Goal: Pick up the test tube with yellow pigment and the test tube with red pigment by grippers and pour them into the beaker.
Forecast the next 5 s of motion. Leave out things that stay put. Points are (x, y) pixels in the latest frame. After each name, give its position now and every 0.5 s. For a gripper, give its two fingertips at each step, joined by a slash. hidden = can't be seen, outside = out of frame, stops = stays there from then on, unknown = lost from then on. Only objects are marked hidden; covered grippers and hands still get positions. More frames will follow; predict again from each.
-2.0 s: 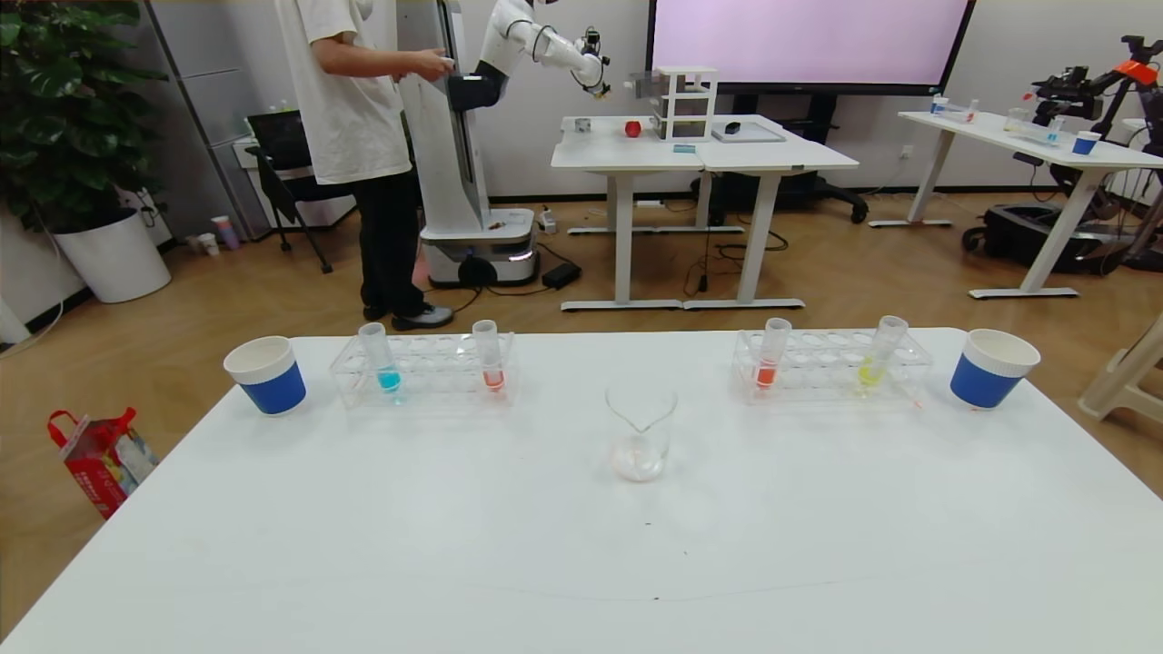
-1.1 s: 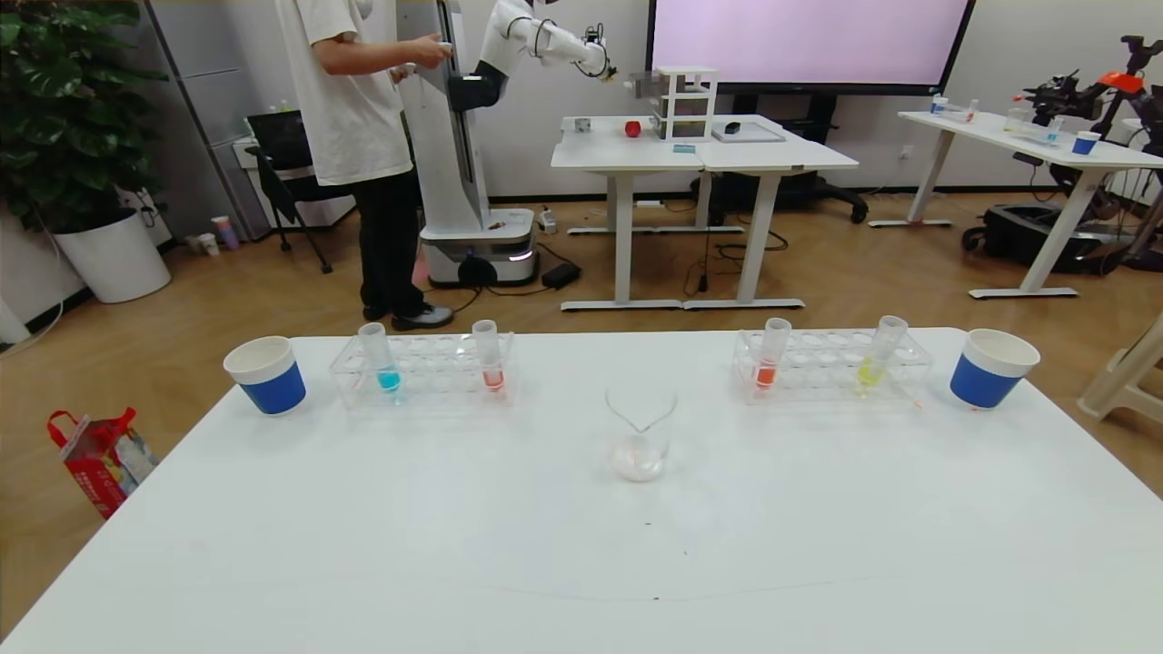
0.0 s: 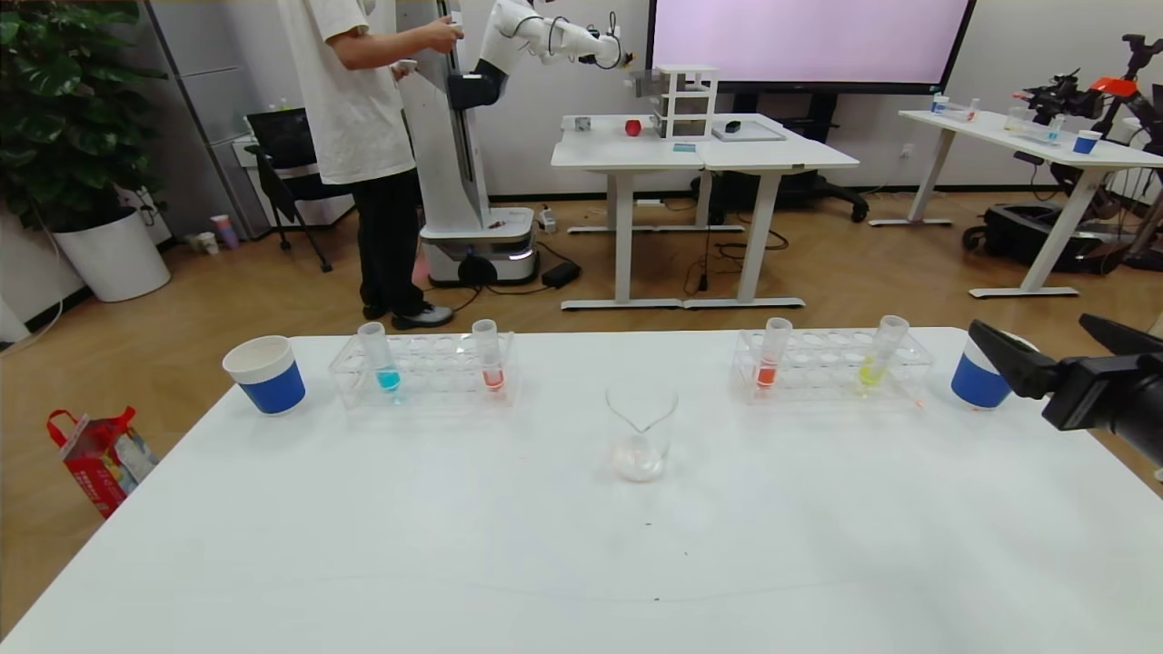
test tube with yellow pigment: (881, 356) (881, 356) (881, 356) (881, 356) (881, 356) (883, 355) (884, 349) (899, 311) (861, 282) (795, 263) (745, 284)
robot's right gripper: (995, 316)/(1101, 315) (928, 319)/(1017, 319) (894, 346)/(974, 347) (870, 323)/(943, 323) (859, 330)/(928, 330) (886, 327)/(902, 326) (885, 324)/(903, 323) (902, 282)/(922, 281) (905, 259)/(925, 258) (801, 232)/(820, 224) (691, 271)/(707, 251)

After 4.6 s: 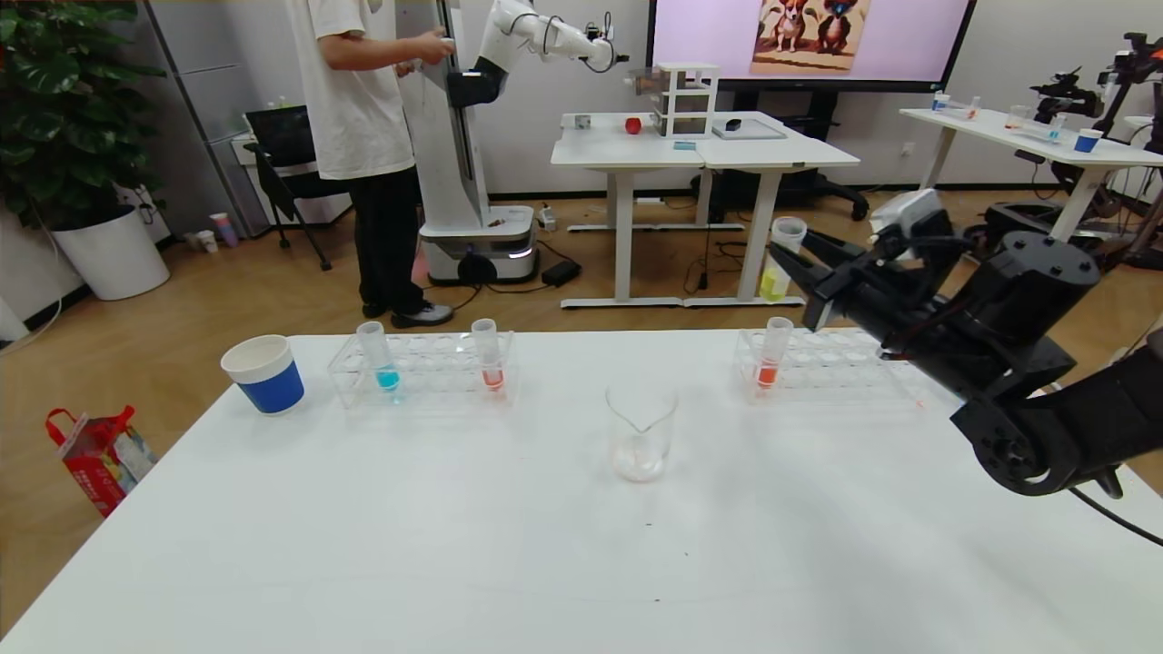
test tube with yellow pigment: (781, 260) (736, 290) (690, 321) (678, 329) (670, 329) (666, 331) (665, 333) (663, 323) (665, 311) (674, 296) (708, 270)
robot's right gripper: (774, 237)/(792, 226) (684, 285)/(698, 263) (672, 326)/(683, 301) (671, 333)/(680, 309) (659, 336)/(665, 313) (658, 345)/(664, 324) (654, 348)/(657, 329) (654, 337)/(657, 319) (657, 330)/(658, 315) (658, 321)/(658, 305) (659, 323)/(661, 301)

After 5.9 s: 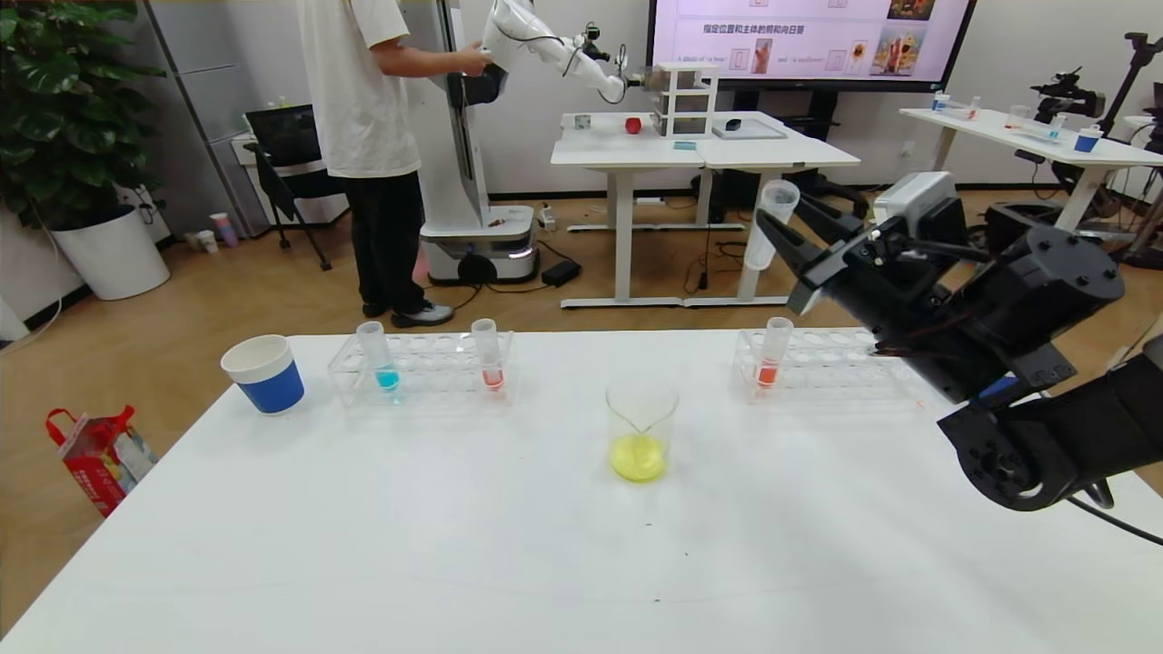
test tube with yellow pigment: (769, 225) (858, 249) (948, 272) (1019, 292) (1019, 299) (1010, 318) (997, 337) (986, 348) (976, 358) stops
robot's right gripper: (769, 205)/(790, 193) (807, 299)/(826, 291) (928, 272)/(948, 266) (1032, 266)/(1055, 264) (1031, 267)/(1053, 266) (1012, 289)/(1033, 288) (1003, 305)/(1023, 304) (997, 312)/(1020, 310) (972, 311)/(1046, 306) (943, 270)/(1018, 259) (959, 191)/(1047, 185)

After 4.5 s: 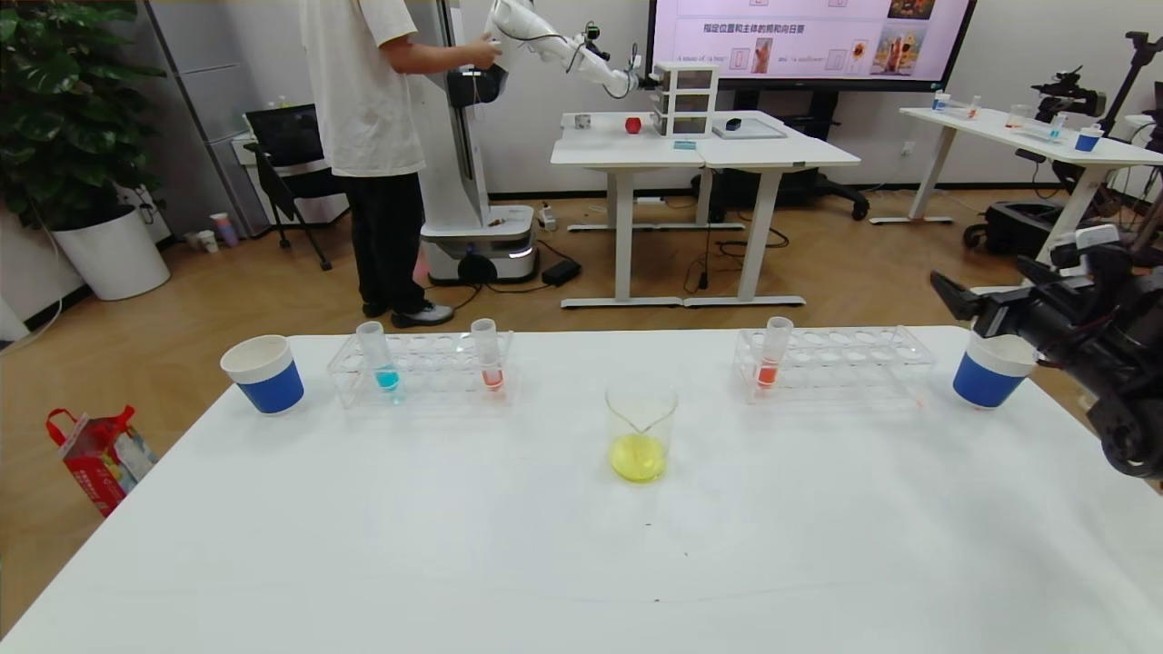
robot's right gripper: (940, 266)/(1016, 255) (964, 185)/(1053, 180) outside outside outside outside outside (759, 370)/outside outside outside outside

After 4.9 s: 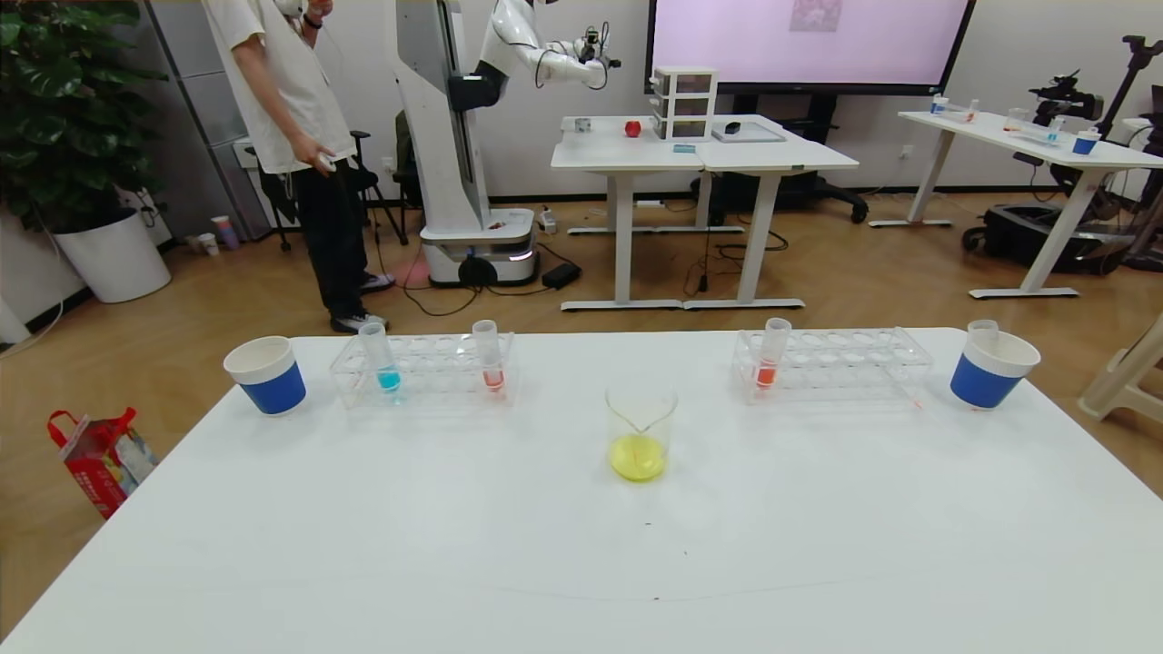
robot's left gripper: outside outside outside/(65, 559) (112, 346)/(237, 347) (313, 336)/(414, 327) (412, 336)/(499, 334) (446, 344)/(524, 346) (460, 326)/(530, 325) (461, 328)/(530, 325) (485, 324)/(502, 323) (484, 317)/(504, 316)

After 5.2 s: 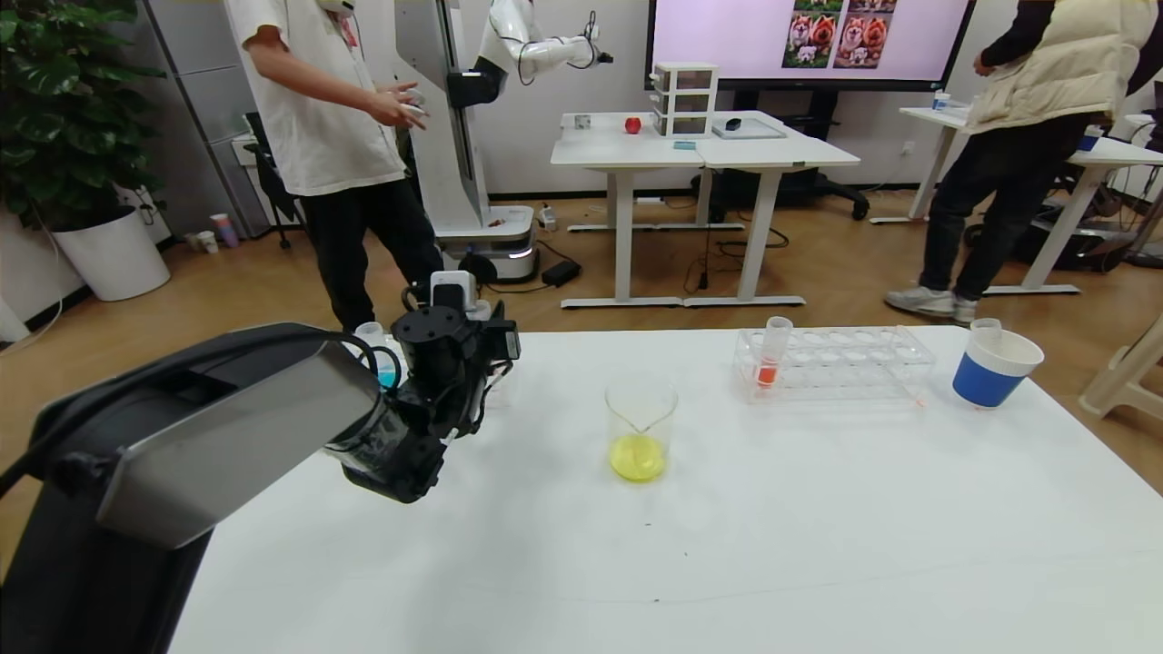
test tube with red pigment: (485, 338) (487, 309) (519, 298) (570, 308) (601, 318) (614, 325) (618, 325) (619, 322) (618, 319) stops
robot's left gripper: (481, 306)/(501, 305) (478, 272)/(499, 273) (535, 259)/(555, 268) (610, 282)/(625, 303) (650, 282)/(660, 308) (662, 299)/(666, 324) (671, 300)/(671, 324) (670, 305)/(669, 327) (666, 308)/(663, 328) stops

